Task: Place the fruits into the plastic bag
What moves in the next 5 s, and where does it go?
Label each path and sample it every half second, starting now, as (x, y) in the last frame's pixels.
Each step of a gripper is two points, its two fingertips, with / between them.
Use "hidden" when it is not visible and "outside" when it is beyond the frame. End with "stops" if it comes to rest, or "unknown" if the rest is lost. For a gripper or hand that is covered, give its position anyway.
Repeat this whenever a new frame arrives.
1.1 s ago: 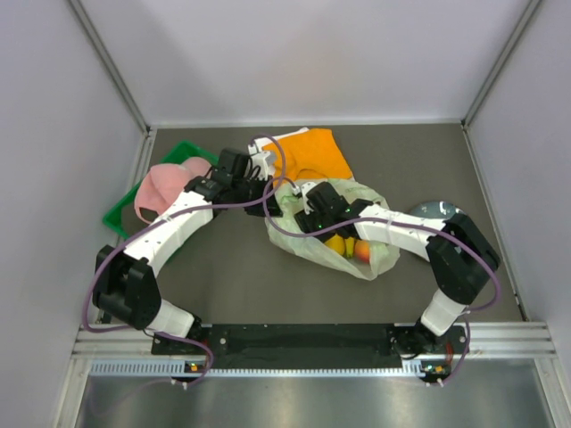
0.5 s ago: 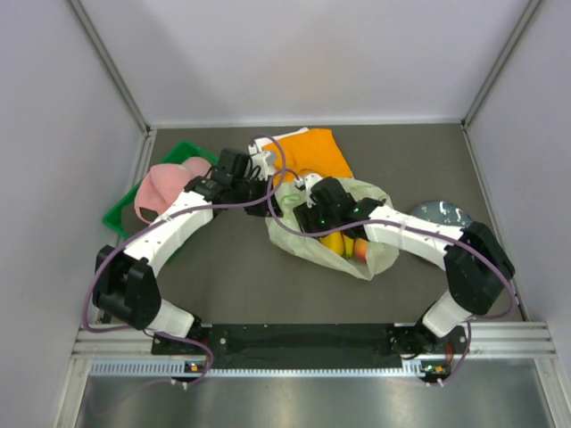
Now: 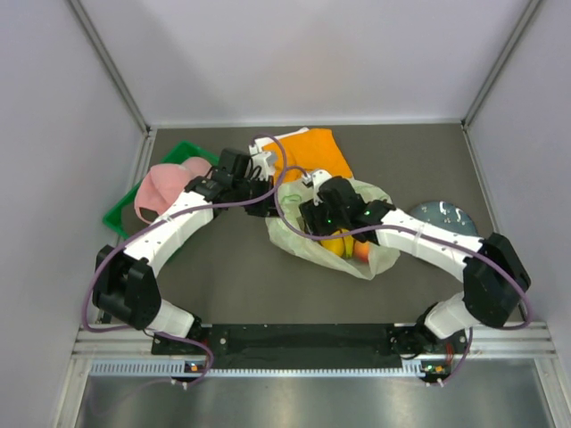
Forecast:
pale green plastic bag: (333, 228) (333, 228) (333, 228) (333, 228) (333, 228) (333, 228) (333, 228) (333, 228) (332, 226) (332, 205) (337, 226)
yellow mango: (332, 238) (332, 238) (332, 238) (332, 238) (332, 238) (332, 238) (332, 238) (332, 238) (332, 237) (327, 231) (320, 257)
curved yellow bananas: (335, 226) (335, 226) (335, 226) (335, 226) (335, 226) (335, 226) (335, 226) (335, 226) (334, 224) (332, 220) (326, 249)
red-orange peach: (361, 250) (361, 250) (361, 250) (361, 250) (361, 250) (361, 250) (361, 250) (360, 250) (359, 248) (359, 247) (361, 285)
long yellow fruit: hidden hidden hidden (358, 217) (358, 217) (358, 217) (358, 217) (358, 216) (356, 213) (355, 210) (356, 247)
robot's left gripper: (282, 215)/(282, 215) (283, 214)/(283, 214) (283, 214)/(283, 214) (283, 214)/(283, 214) (283, 215)/(283, 215) (284, 215)/(284, 215) (284, 215)/(284, 215) (284, 215)/(284, 215) (285, 213)/(285, 213) (285, 170)/(285, 170) (286, 162)/(286, 162)
robot's right gripper: (306, 230)/(321, 221) (308, 228)/(324, 220) (308, 225)/(324, 216) (308, 215)/(326, 206) (322, 202)/(343, 194) (334, 203)/(357, 197) (352, 210)/(376, 205) (352, 229)/(372, 225) (362, 224)/(362, 224) (392, 174)/(392, 174) (401, 164)/(401, 164)

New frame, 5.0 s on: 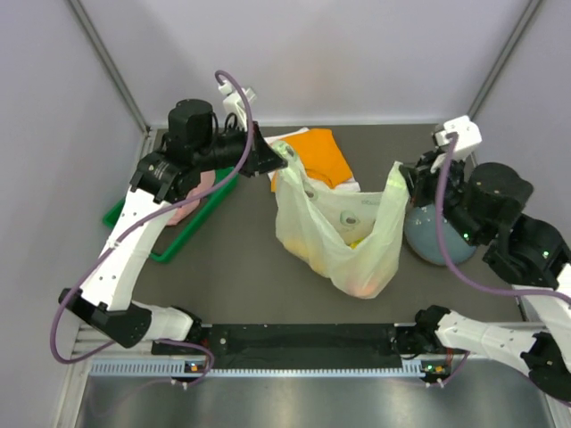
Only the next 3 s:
pale green plastic bag: (337, 226) (334, 222) (330, 211) (325, 219) (328, 223) stops
yellow mango: (320, 258) (319, 253) (316, 237) (312, 228) stops
curved yellow bananas: (327, 250) (325, 245) (322, 228) (320, 218) stops
red-orange peach: (361, 285) (358, 276) (353, 255) (349, 244) (349, 240) stops
long yellow fruit: (356, 247) hidden (351, 214) (355, 216) stops
robot's left gripper: (286, 162)/(286, 162) (283, 171)/(283, 171) (280, 163)/(280, 163) (278, 187)/(281, 188) (253, 167)/(279, 176) (194, 135)/(221, 129) (169, 148)/(199, 139)
robot's right gripper: (401, 164)/(401, 164) (403, 170)/(403, 170) (409, 149)/(409, 149) (391, 186)/(405, 183) (380, 185)/(418, 173) (433, 155)/(470, 162) (445, 173)/(479, 187)

